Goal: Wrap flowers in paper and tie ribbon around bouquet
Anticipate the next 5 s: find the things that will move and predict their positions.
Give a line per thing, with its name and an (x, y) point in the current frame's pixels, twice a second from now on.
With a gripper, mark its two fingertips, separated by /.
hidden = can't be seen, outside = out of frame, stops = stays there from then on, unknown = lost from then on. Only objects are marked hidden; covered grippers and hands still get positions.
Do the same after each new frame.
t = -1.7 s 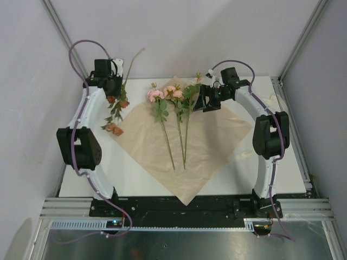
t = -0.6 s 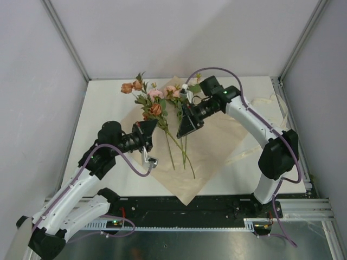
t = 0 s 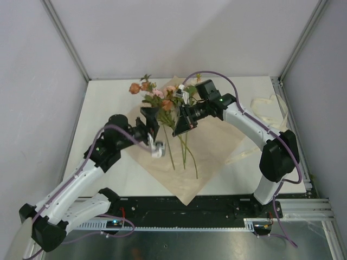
orange rose stem: (164, 117) (177, 108) (191, 99) (188, 100) (182, 102) (181, 107) (182, 107) (182, 107) (182, 106) (182, 104) (182, 102)
peach wrapping paper: (181, 138) (181, 138) (181, 138) (181, 138) (181, 138) (181, 138) (181, 138) (181, 138) (181, 136) (180, 132) (180, 127)
robot's left gripper: (159, 108)/(159, 125) (141, 99)/(154, 99) (156, 108)/(159, 107) (162, 106)/(167, 104) (150, 101)/(163, 98) (130, 104)/(145, 110) (172, 174)/(169, 186) (178, 189)/(173, 196) (180, 190)/(180, 190) (179, 173)/(179, 173) (181, 151)/(181, 151)
robot's right gripper: (173, 135)/(173, 135) (191, 111)/(191, 111) (191, 112)/(191, 112) (189, 114)/(189, 114) (178, 113)/(178, 113) (183, 110)/(193, 112) (204, 145)/(211, 146) (211, 146)/(217, 146) (212, 146)/(218, 146) (211, 147)/(216, 145) (199, 151)/(203, 148)

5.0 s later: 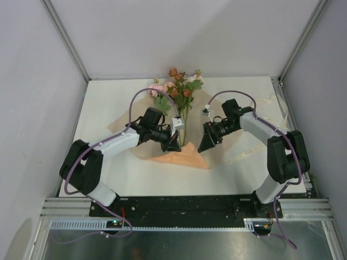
robot's left gripper: (181, 150)/(181, 150) (175, 148)/(175, 148) (169, 143)/(172, 145) (159, 149)/(165, 151) (151, 146)/(157, 145) (156, 146)/(160, 145) (155, 117)/(160, 116) (158, 115)/(161, 114) (162, 113)/(162, 113) (157, 114)/(162, 112) (162, 115)/(162, 115)
robot's right gripper: (198, 151)/(202, 148) (189, 153)/(194, 151) (187, 150)/(187, 150) (186, 143)/(186, 143) (185, 141)/(185, 141) (184, 139)/(184, 139) (185, 142)/(185, 142) stops

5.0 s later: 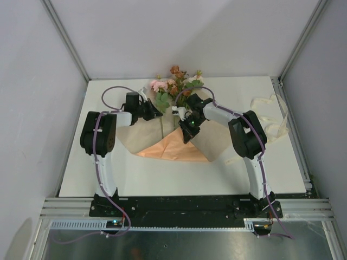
robot's left gripper: (162, 115)/(162, 115) (166, 110)/(166, 110) (167, 115)/(168, 114) (164, 118)/(168, 115) (147, 119)/(154, 115) (164, 143)/(165, 143) (156, 151)/(158, 150) (150, 138)/(158, 137) (155, 148)/(156, 148) (149, 148)/(149, 148) (152, 134)/(154, 134)

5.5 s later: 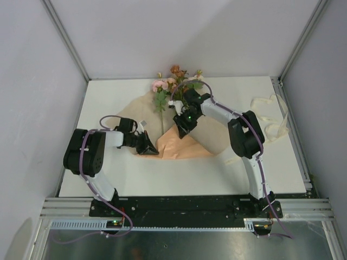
robot's left gripper: (158, 153)/(158, 153) (158, 153)/(158, 153) (157, 153)/(157, 153) (156, 153)/(156, 153) (154, 148)/(154, 148) (186, 145)/(186, 145) (189, 152)/(189, 152) stops
robot's right gripper: (181, 138)/(185, 134) (179, 134)/(187, 133) (172, 157)/(181, 156) (185, 154)/(194, 158) (195, 155)/(205, 160) (195, 155)/(206, 160) (197, 153)/(208, 158) (232, 127)/(246, 131) (232, 118)/(243, 125) (228, 120)/(232, 133) (224, 124)/(229, 135)

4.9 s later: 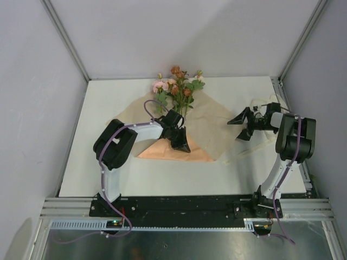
peach wrapping paper: (178, 122) (176, 122) (169, 121) (162, 121) (159, 121) (159, 121) (158, 122) (157, 122) stops
robot's left gripper: (189, 151)/(189, 151) (189, 151)/(189, 151) (189, 152)/(189, 152) (189, 152)/(189, 152) (189, 151)/(189, 151) (175, 139)/(181, 138) (152, 144)/(160, 142) (157, 150)/(157, 150) (158, 149)/(158, 149) (138, 142)/(148, 138) (137, 132)/(147, 127)
robot's right gripper: (228, 123)/(232, 135) (228, 121)/(228, 121) (207, 112)/(207, 112) (189, 104)/(189, 104) (184, 104)/(184, 104) (184, 106)/(184, 106) (178, 107)/(178, 107) (165, 111)/(165, 111) (156, 118)/(156, 118) (153, 119)/(155, 124) (149, 117)/(154, 127)

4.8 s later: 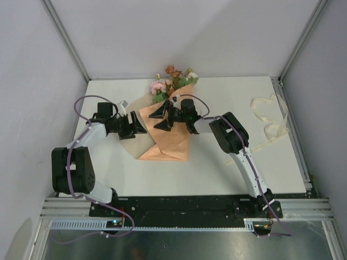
robot's left gripper: (136, 136)/(146, 132) (143, 118)/(147, 116) (143, 115)/(148, 110) (145, 121)/(152, 115) (151, 122)/(151, 122) (150, 122)/(150, 122) (145, 121)/(149, 118) (168, 129)/(169, 129) (172, 154)/(172, 154) stops
robot's right gripper: (150, 117)/(154, 126) (150, 117)/(155, 127) (150, 118)/(155, 127) (151, 118)/(156, 127) (155, 123)/(161, 130) (173, 146)/(174, 147) (178, 155)/(179, 155) (178, 155)/(179, 155) (177, 153)/(181, 156) (182, 141)/(187, 146) (186, 116)/(190, 122)

